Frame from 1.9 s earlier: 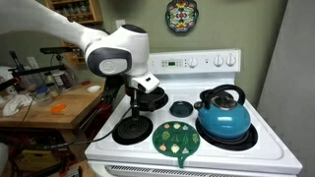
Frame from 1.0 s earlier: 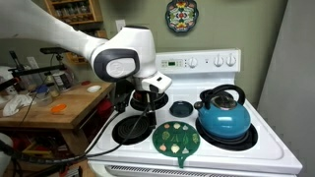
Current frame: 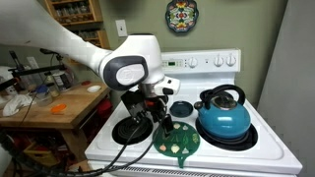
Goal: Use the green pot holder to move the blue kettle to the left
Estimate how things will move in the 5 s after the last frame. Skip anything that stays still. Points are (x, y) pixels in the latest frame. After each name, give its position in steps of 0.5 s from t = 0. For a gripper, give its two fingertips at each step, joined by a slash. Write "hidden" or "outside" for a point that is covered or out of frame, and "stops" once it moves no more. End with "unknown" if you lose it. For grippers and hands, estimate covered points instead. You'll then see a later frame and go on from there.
green patterned pot holder: (176, 140) (176, 140) (176, 140) (177, 140) (176, 139) (175, 139) (175, 139) (175, 138) (175, 136) (176, 128) (177, 119)
gripper: (168, 135)/(157, 123) (181, 137)/(163, 128) (183, 138)/(164, 133) (184, 140)/(168, 137) (181, 140)/(175, 139) (186, 135)/(172, 132) (186, 137)/(167, 132) (186, 139)/(168, 134) (182, 140)/(174, 138) (177, 142)/(177, 142) (174, 134)/(174, 134)

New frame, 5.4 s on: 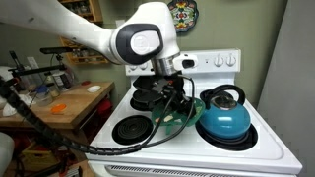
green patterned pot holder: (178, 113) (184, 107) (198, 92) (210, 84) (220, 81) (227, 80) (228, 83) (228, 87) (230, 92) (229, 94) (226, 95)
gripper: (181, 118)/(181, 118) (188, 113)/(188, 113) (197, 102)/(197, 102) (225, 84)/(225, 84) (228, 85)/(228, 85) (227, 87)/(227, 87) (227, 89)/(227, 89) (230, 87)/(225, 81) (231, 92)/(222, 79) (229, 96)/(220, 84) (224, 94)/(221, 89)

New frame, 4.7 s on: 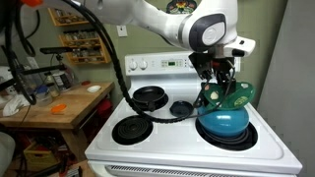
green patterned pot holder: (228, 95) (225, 95) (222, 95) (217, 94) (206, 91) (193, 94) (191, 99) (183, 99) (171, 98) (159, 99) (155, 101)
blue kettle: (222, 115) (221, 115) (219, 116) (215, 116) (203, 115) (191, 118) (188, 123) (181, 123) (170, 122) (158, 125) (153, 127)
gripper: (227, 96)/(221, 87) (222, 95)/(220, 92) (220, 98)/(220, 98) (216, 97)/(216, 97) (205, 95)/(205, 95) (191, 97)/(191, 97) (192, 102)/(192, 102) (183, 104)/(183, 104) (172, 102)/(172, 102) (160, 104)/(160, 104) (157, 107)/(157, 107)

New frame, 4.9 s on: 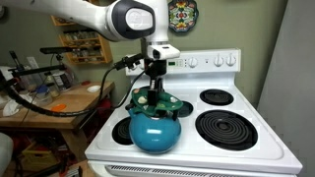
green patterned pot holder: (157, 101) (149, 102) (145, 99) (143, 99) (142, 98) (142, 98) (141, 98) (139, 97) (135, 96) (132, 96) (132, 97)
blue kettle: (155, 127) (146, 129) (142, 125) (140, 124) (139, 121) (140, 120) (141, 119) (140, 118) (138, 116) (136, 116) (135, 116)
gripper: (158, 107)/(158, 107) (150, 108)/(150, 108) (146, 106)/(146, 106) (145, 105)/(145, 105) (143, 104)/(143, 104) (143, 103)/(143, 103) (143, 104)/(143, 104) (139, 102)/(139, 102) (135, 102)/(135, 102) (132, 102)/(132, 102) (132, 102)/(132, 102)

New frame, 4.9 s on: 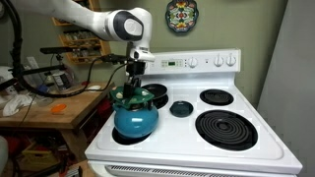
green patterned pot holder: (132, 96) (131, 98) (130, 97) (129, 97) (133, 99) (137, 103) (137, 105) (154, 114) (157, 116) (160, 117) (160, 117)
gripper: (132, 102)/(132, 102) (129, 103)/(133, 101) (126, 101)/(134, 96) (126, 100)/(134, 96) (128, 90)/(136, 87) (130, 85)/(138, 82) (133, 88)/(140, 85) (151, 93)/(152, 88) (158, 91)/(156, 85) (152, 75)/(152, 69) (137, 59)/(141, 53)

